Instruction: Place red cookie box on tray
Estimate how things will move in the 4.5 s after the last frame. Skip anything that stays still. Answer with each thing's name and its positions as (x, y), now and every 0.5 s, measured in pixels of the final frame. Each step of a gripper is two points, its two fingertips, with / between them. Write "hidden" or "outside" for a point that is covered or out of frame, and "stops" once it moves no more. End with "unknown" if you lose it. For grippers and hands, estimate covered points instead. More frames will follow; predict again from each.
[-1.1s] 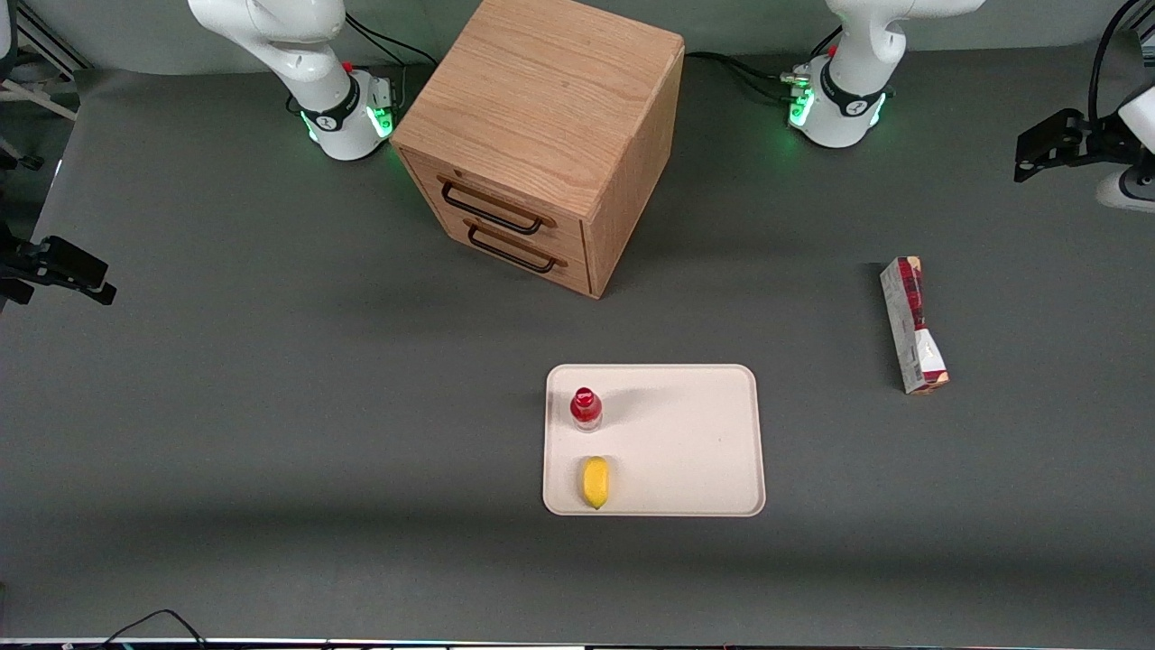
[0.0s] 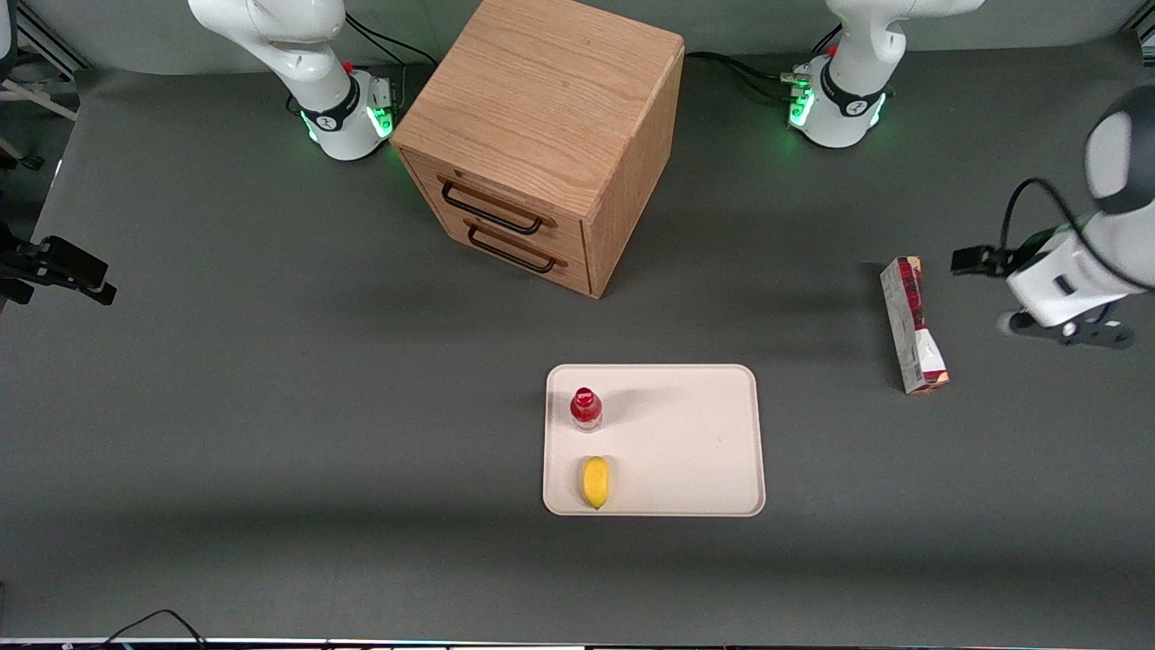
red cookie box: (915, 325) (915, 325) (915, 325) (928, 322) (975, 309) (950, 302) (788, 357) (739, 416) stops
gripper: (959, 269)/(1026, 277) (893, 321)/(945, 329) (885, 330)/(917, 335) (908, 328)/(918, 330) (962, 316)/(971, 317) (925, 308)/(936, 308) (773, 367)/(782, 366) (726, 427)/(733, 427) (731, 427)/(776, 429) (838, 364)/(904, 366)

